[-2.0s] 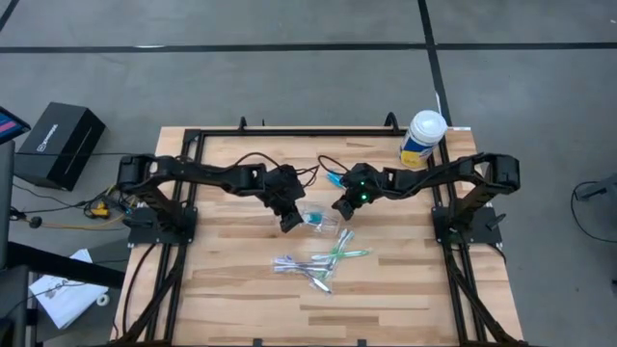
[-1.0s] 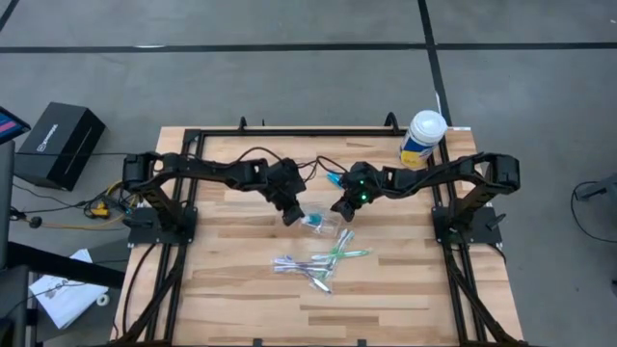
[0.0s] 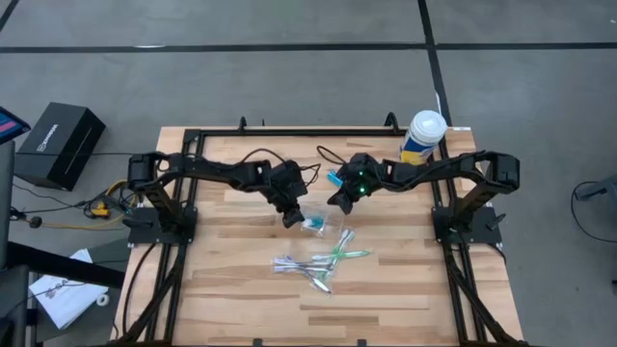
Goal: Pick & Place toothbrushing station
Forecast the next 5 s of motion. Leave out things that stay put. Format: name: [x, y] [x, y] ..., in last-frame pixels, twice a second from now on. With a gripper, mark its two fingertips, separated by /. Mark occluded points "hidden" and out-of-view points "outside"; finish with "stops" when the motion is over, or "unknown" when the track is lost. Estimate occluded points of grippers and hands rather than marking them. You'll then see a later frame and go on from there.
clear plastic holder: [318, 222] [318, 222] [318, 221] [317, 218] [316, 218] [316, 218] [314, 215] [309, 209] [305, 204] stops
small teal toothpaste tube: [314, 223] [315, 223] [314, 223] [313, 223] [312, 223] [312, 223] hidden hidden [308, 194] [306, 195] [303, 199]
robot's left gripper: [304, 219]/[304, 219] [307, 216]/[307, 216] [298, 214]/[298, 214] [293, 216]/[293, 216] [294, 215]/[294, 215] [294, 215]/[294, 215] [295, 211]/[295, 211] [291, 214]/[291, 214] stops
robot's right gripper: [327, 203]/[328, 201] [326, 203]/[327, 201] [311, 221]/[311, 219] [298, 222]/[299, 220] [303, 222]/[304, 220] [301, 224]/[302, 222] [304, 223]/[305, 221] [311, 212]/[312, 210] [319, 192]/[321, 190] [319, 180]/[320, 178] [319, 173]/[321, 170]

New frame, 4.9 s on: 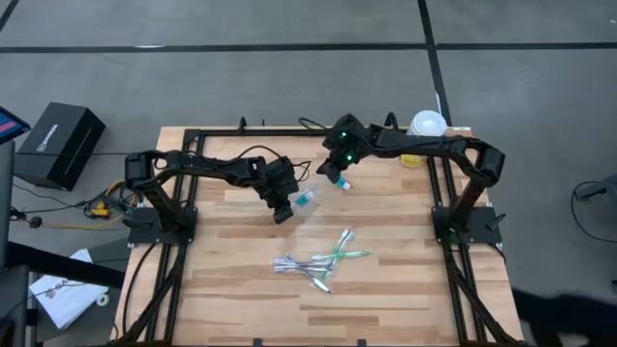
robot's left gripper: [292, 216]/[292, 216] [289, 214]/[289, 214] [286, 194]/[286, 194] [284, 196]/[284, 196] [284, 196]/[284, 196] [284, 197]/[284, 197] [284, 198]/[284, 198] [284, 197]/[284, 197] [284, 193]/[284, 193] [282, 187]/[282, 187] [282, 185]/[282, 185]
robot's right gripper: [317, 173]/[318, 171] [319, 178]/[321, 174] [324, 179]/[327, 175] [321, 180]/[325, 176] [320, 181]/[323, 177] [321, 179]/[325, 176] [319, 187]/[320, 186] [326, 181]/[326, 181] [325, 189]/[325, 189] [331, 199]/[331, 199] [335, 191]/[335, 191]

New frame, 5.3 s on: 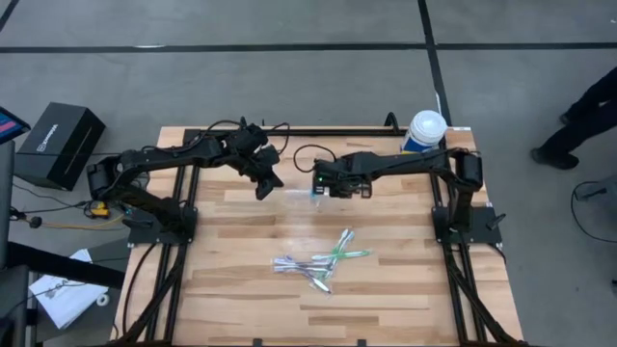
clear plastic holder: [301, 202] [304, 202] [311, 203] [315, 204] stops
robot's left gripper: [283, 186]/[283, 186] [284, 188]/[284, 188] [284, 189]/[284, 189] [286, 186]/[286, 186] [292, 173]/[292, 173] [293, 173]/[293, 173] [292, 170]/[292, 170] [292, 175]/[292, 175] [292, 168]/[292, 168] stops
robot's right gripper: [336, 195]/[336, 195] [336, 200]/[336, 200] [335, 200]/[338, 200] [338, 204]/[341, 204] [353, 182]/[358, 182] [361, 168]/[368, 162] [350, 171]/[355, 166] [347, 176]/[353, 170] [346, 173]/[351, 167] [348, 185]/[354, 179] [344, 185]/[350, 180]

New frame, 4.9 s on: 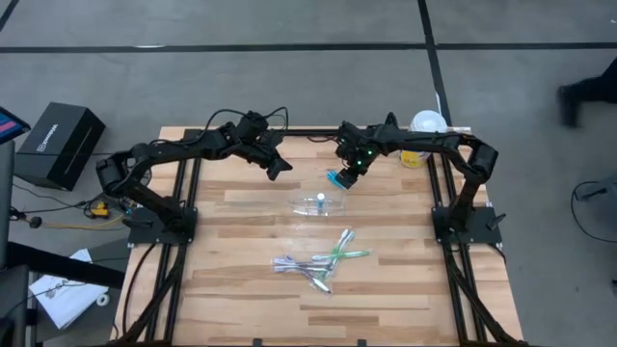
robot's right gripper: [343, 183]/[348, 178] [343, 190]/[349, 185] [342, 189]/[347, 184] [342, 189]/[347, 185] [344, 183]/[347, 182] [343, 182]/[344, 181] [340, 184]/[347, 181] [338, 194]/[343, 191] [335, 186]/[342, 184] [326, 185]/[334, 183] [332, 178]/[340, 176]

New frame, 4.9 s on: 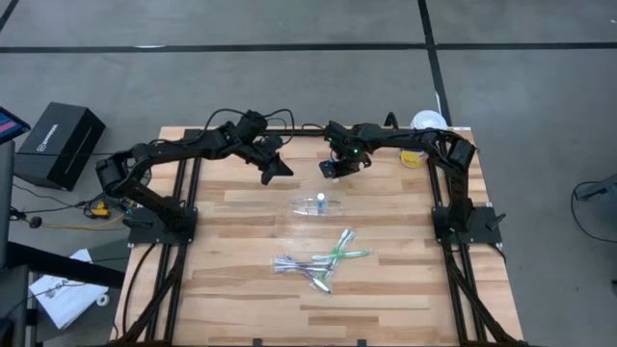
blue mouthwash bottle: [331, 172] [328, 170] [325, 169] [326, 167] [328, 166] [335, 159] [333, 135] [333, 135] [332, 137] [329, 140] [324, 146]
robot's left gripper: [293, 174]/[293, 174] [291, 170]/[291, 170] [290, 170]/[290, 170] [286, 175]/[286, 175] [288, 173]/[288, 173] [300, 152]/[300, 152] [310, 139]/[310, 139] [306, 109]/[309, 121] [317, 131]/[316, 144] [320, 120]/[319, 133] [319, 133]/[317, 145]
robot's right gripper: [333, 178]/[340, 176] [332, 177]/[339, 175] [330, 178]/[337, 176] [332, 176]/[336, 175] [334, 176]/[338, 174] [346, 169]/[348, 166] [343, 146]/[346, 144] [344, 147]/[347, 145] [342, 148]/[344, 147] [340, 151]/[342, 150] [337, 153]/[339, 152]

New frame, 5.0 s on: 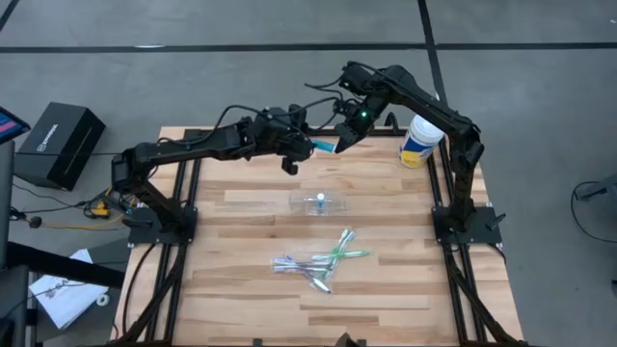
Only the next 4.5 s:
blue mouthwash bottle: [324, 146] [323, 147] [325, 140] [322, 141] [321, 142] [321, 141] [317, 125] [294, 63] [288, 51] [296, 56]
robot's left gripper: [319, 133]/[317, 145] [316, 137]/[313, 149] [319, 134]/[316, 146] [321, 137]/[319, 149] [319, 133]/[318, 142] [319, 135]/[319, 139] [312, 122]/[312, 127] [296, 70]/[297, 73] [291, 58]/[291, 61] [306, 70]/[306, 74]
robot's right gripper: [337, 153]/[339, 152] [337, 152]/[339, 151] [338, 146]/[341, 145] [335, 147]/[338, 146] [334, 149]/[336, 148] [334, 148]/[336, 147] [328, 131]/[332, 129] [316, 72]/[318, 64] [312, 44]/[311, 37] [309, 48]/[308, 41]

